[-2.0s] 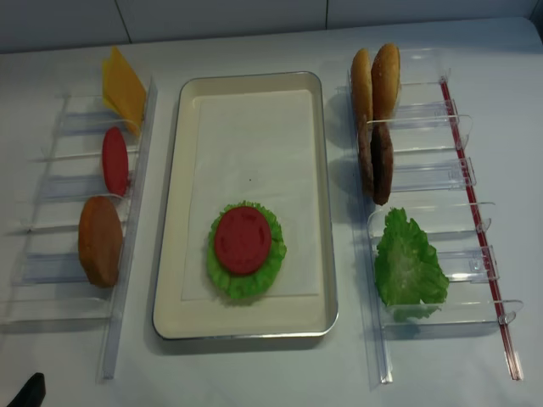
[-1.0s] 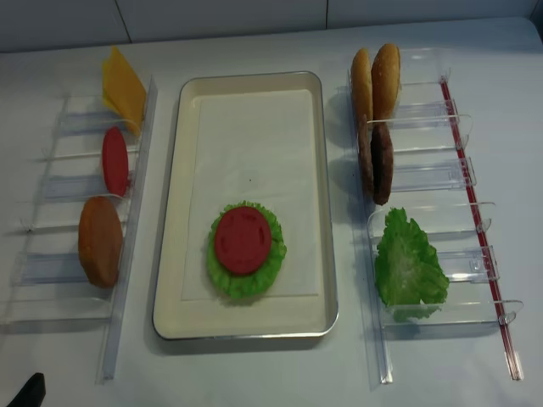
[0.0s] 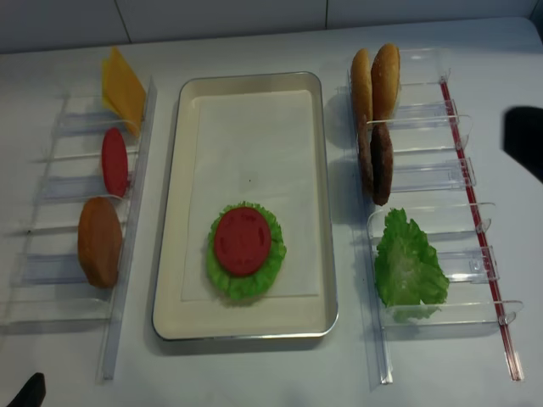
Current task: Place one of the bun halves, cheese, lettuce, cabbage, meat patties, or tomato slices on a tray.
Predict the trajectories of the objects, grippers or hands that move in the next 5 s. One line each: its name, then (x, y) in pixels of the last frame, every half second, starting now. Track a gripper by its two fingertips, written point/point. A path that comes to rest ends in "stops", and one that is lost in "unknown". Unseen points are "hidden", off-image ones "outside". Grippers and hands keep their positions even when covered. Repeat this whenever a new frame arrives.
brown meat patty: (366, 158) (366, 158) (366, 158) (366, 158) (366, 158) (366, 158) (366, 158) (366, 158) (366, 158) (366, 158) (345, 129)
right gripper: (507, 119)/(506, 144) (405, 74)/(434, 103) (345, 99)/(416, 125) (343, 109)/(403, 122) (341, 119)/(389, 120) (340, 129)/(380, 123) (342, 139)/(379, 135) (345, 147)/(377, 146) (356, 147)/(371, 145) (359, 147)/(370, 145) (339, 114)/(349, 112)

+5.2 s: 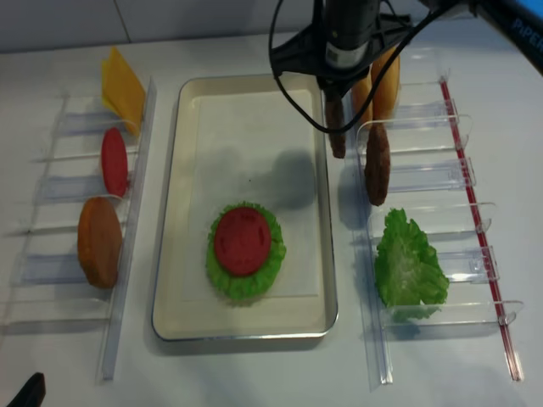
brown meat patty: (335, 116) (315, 94) (321, 74) (306, 156) (273, 206) (256, 195) (247, 183) (241, 205) (236, 226) (237, 228) (238, 231)
right gripper: (330, 99)/(339, 98) (310, 75)/(320, 76) (315, 48)/(325, 52) (307, 126)/(316, 131) (276, 176)/(285, 183) (265, 161)/(273, 171) (261, 150)/(269, 161) (254, 174)/(262, 185) (247, 196)/(256, 206) (248, 199)/(256, 209) (248, 202)/(257, 212)

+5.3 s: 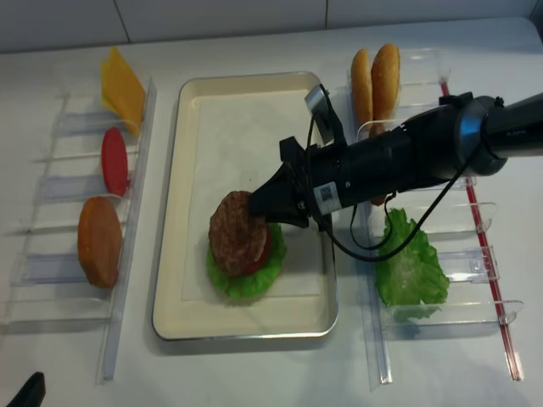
right gripper: (249, 204)/(257, 214) (249, 203)/(258, 213) (250, 202)/(258, 212) (250, 201)/(259, 211) (250, 200)/(259, 210) (248, 195)/(262, 216) (248, 189)/(265, 213) (255, 182)/(271, 203) (257, 170)/(277, 186) (261, 130)/(285, 139) (293, 85)/(323, 85)

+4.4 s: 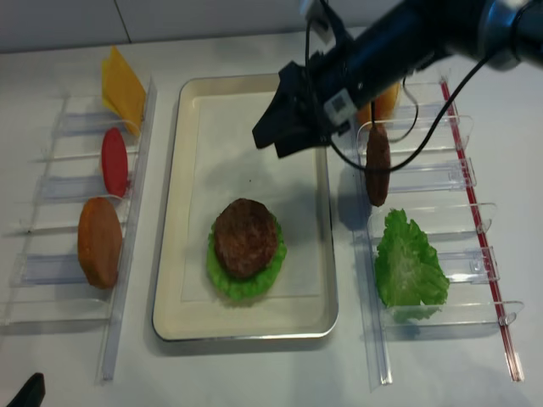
right gripper: (255, 139)/(278, 150) (283, 93)/(312, 94) (338, 59)/(375, 53) outside outside outside outside outside outside outside outside

